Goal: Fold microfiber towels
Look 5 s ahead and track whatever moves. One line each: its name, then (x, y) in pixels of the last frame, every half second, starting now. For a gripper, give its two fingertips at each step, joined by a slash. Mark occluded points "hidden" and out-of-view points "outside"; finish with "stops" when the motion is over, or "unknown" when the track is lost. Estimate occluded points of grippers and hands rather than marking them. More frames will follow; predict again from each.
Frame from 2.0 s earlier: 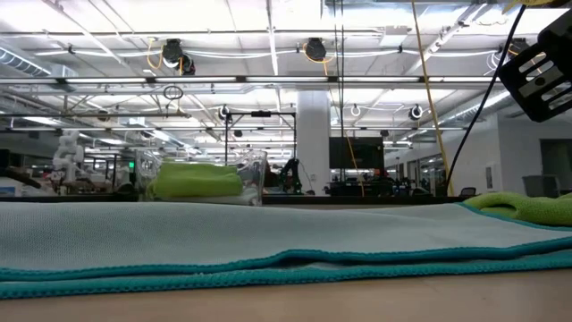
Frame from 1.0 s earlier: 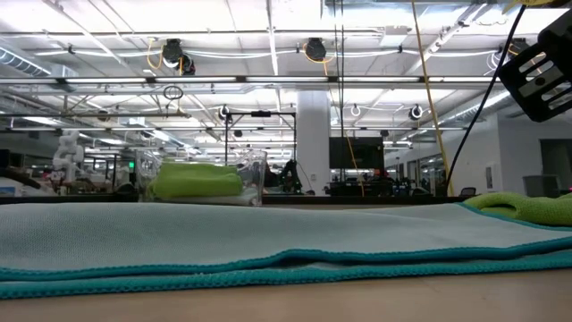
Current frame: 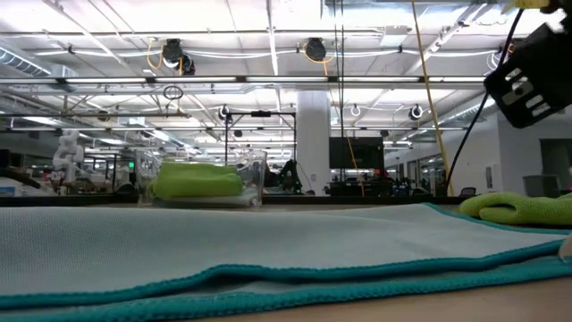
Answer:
light blue microfiber towel with teal trim: (246, 250) (246, 250) (246, 250) (237, 248) (229, 238) (228, 236) (228, 236) (228, 236) (226, 236) (219, 234) (209, 230)
robot's left gripper: outside outside outside outside (31, 175)/(30, 175) (14, 92)/(4, 85) outside outside outside outside outside
robot's right gripper: outside/(521, 59) (466, 87)/(441, 106) (306, 247)/(304, 247) (327, 276)/(325, 276) (335, 144)/(334, 145) (385, 208)/(384, 208) (383, 202)/(382, 202) (344, 198)/(344, 198) (286, 192)/(286, 192) (293, 225)/(294, 225) (299, 162)/(298, 163)

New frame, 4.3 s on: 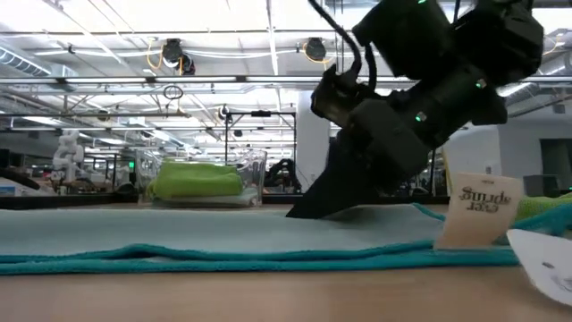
light blue microfiber towel with teal trim: (223, 236) (213, 232) (203, 228) (192, 224) (188, 223) (188, 223) (188, 223) (188, 223) (186, 223) (207, 212) (244, 193)
robot's left gripper: outside outside outside (77, 217)/(78, 219) (132, 142)/(133, 142) (314, 52)/(316, 50) (420, 184)/(464, 197) (396, 221)/(427, 250) (386, 248)/(389, 251) (385, 199)/(385, 199) (369, 136)/(369, 136)
robot's right gripper: (292, 222)/(293, 222) (287, 193)/(288, 194) (340, 186)/(339, 187) (391, 231)/(390, 232) (416, 179)/(414, 180) (496, 186)/(494, 187) (520, 194)/(518, 195) (522, 192)/(520, 192) (520, 191)/(518, 192) (454, 166)/(438, 164) (454, 232)/(403, 197)

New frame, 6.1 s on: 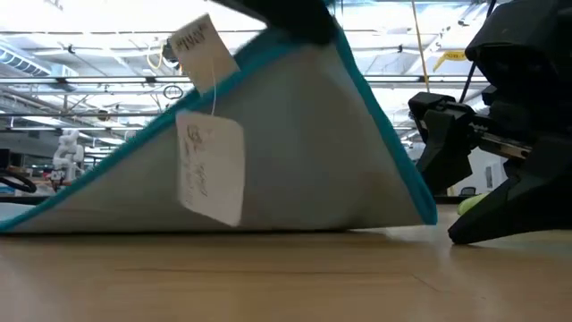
light blue microfiber towel with teal trim: (250, 159) (255, 150) (255, 157) (255, 157) (246, 163) (240, 169) (235, 174) (235, 174) (233, 174) (238, 163) (257, 139)
robot's left gripper: (330, 41)/(331, 41) (318, 6)/(319, 6) (306, 28)/(306, 28) (306, 27)/(306, 27) (298, 36)/(298, 36) (274, 51)/(274, 51) (265, 60)/(265, 60) (266, 60)/(266, 60) (265, 60)/(266, 60) (262, 24)/(263, 24) outside
robot's right gripper: (456, 256)/(411, 222) (439, 241)/(402, 210) (490, 253)/(442, 223) (484, 241)/(438, 213) (467, 277)/(427, 243) (473, 253)/(435, 223) (464, 239)/(430, 213) (453, 251)/(419, 222) (439, 246)/(421, 230) (437, 135)/(434, 134) outside

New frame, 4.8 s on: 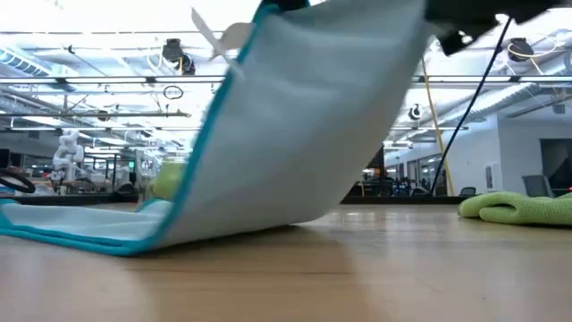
light blue microfiber towel with teal trim: (250, 148) (266, 127) (282, 106) (285, 116) (277, 123) (257, 136) (238, 163) (244, 189) (248, 202) (241, 208) (238, 217)
robot's left gripper: (300, 4)/(300, 4) outside outside outside outside outside (162, 73)/(162, 72) (190, 125)/(190, 125) (201, 161)/(201, 161) (199, 166)/(200, 167) (198, 156)/(208, 163)
robot's right gripper: (421, 19)/(420, 20) outside outside outside outside outside (343, 73)/(343, 73) (321, 134)/(321, 134) (325, 150)/(325, 150) (323, 149)/(324, 149) (327, 155)/(330, 155)

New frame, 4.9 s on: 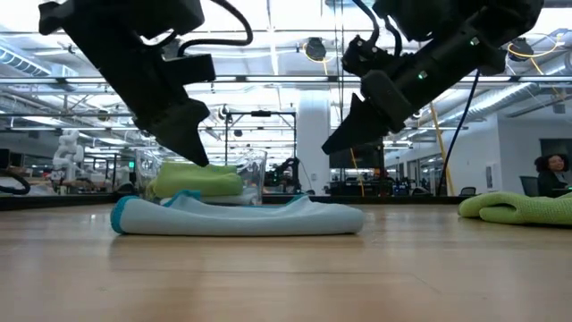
light blue microfiber towel with teal trim: (238, 217) (238, 217) (238, 217) (238, 217) (238, 218) (237, 215) (236, 206) (235, 197) (236, 191) (239, 188) (234, 186)
robot's left gripper: (197, 157)/(206, 164) (217, 144)/(224, 144) (195, 146)/(194, 145) (173, 205)/(160, 229) (167, 225)/(149, 251) (160, 245)/(159, 246) (171, 185)/(170, 185) (194, 165)/(194, 165) (201, 161)/(201, 161) (204, 157)/(204, 157) (182, 166)/(182, 166)
robot's right gripper: (323, 151)/(327, 151) (323, 133)/(324, 138) (331, 124)/(331, 128) (331, 146)/(330, 150) (330, 170)/(326, 173) (339, 171)/(331, 172) (298, 159)/(292, 154) (284, 196)/(283, 178) (295, 224)/(297, 199) (304, 211)/(308, 197) (302, 190)/(301, 188)

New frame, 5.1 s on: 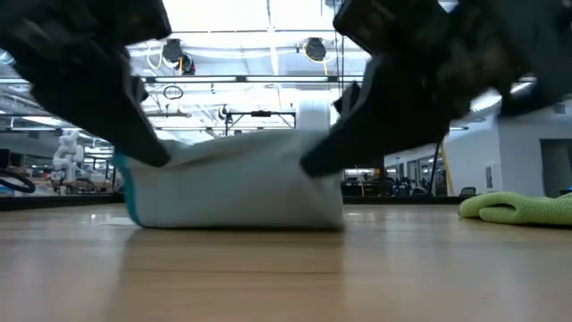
light blue microfiber towel with teal trim: (232, 186) (241, 183) (234, 192) (227, 200) (219, 207) (212, 215) (212, 215) (210, 216) (212, 214) stops
robot's left gripper: (169, 166)/(169, 165) (167, 160)/(167, 160) (170, 160)/(169, 160) (165, 176)/(164, 176) (160, 179)/(160, 180) (184, 158)/(187, 154) (228, 171)/(227, 174) (190, 227)/(182, 250) (190, 223)/(182, 246) (204, 172)/(200, 181) (207, 168)/(199, 179)
robot's right gripper: (304, 174)/(303, 174) (318, 141)/(317, 142) (323, 156)/(322, 157) (309, 170)/(309, 170) (299, 178)/(304, 179) (307, 175)/(311, 173) (339, 184)/(326, 178) (345, 178)/(326, 176) (342, 178)/(317, 167) (308, 160)/(292, 154) (285, 209)/(279, 193)

